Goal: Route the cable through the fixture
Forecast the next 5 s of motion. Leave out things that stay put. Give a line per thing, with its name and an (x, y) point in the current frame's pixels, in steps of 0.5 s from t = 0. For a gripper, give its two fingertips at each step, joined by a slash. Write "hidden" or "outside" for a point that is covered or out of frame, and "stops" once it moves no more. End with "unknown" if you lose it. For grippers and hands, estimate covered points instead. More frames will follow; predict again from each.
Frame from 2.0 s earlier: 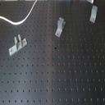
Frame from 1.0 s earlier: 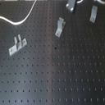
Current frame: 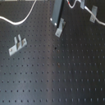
white cable with red mark: (68, 2) (69, 1) (52, 2) (35, 3) (35, 2) (34, 2) (32, 7) (30, 12) (33, 6) (42, 2) (50, 1)
robot gripper: (82, 9)/(84, 7) (87, 8)/(89, 7) (93, 7)/(95, 5) (99, 5)/(101, 4) (101, 5)/(103, 4) (95, 6)/(97, 4) outside outside outside outside outside

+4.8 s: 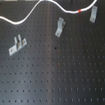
white cable with red mark: (49, 0) (50, 1) (51, 1) (52, 2) (57, 1) (63, 1) (66, 1) (66, 1) (67, 1) (67, 1) (69, 2)
robot gripper: outside outside outside outside outside outside outside (99, 5)/(101, 4) (96, 4)/(98, 3) (91, 5)/(93, 4) (88, 6)/(89, 5)

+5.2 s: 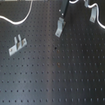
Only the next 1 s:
robot gripper: (86, 7)/(88, 6) (83, 7)/(85, 5) (84, 6)/(85, 5)

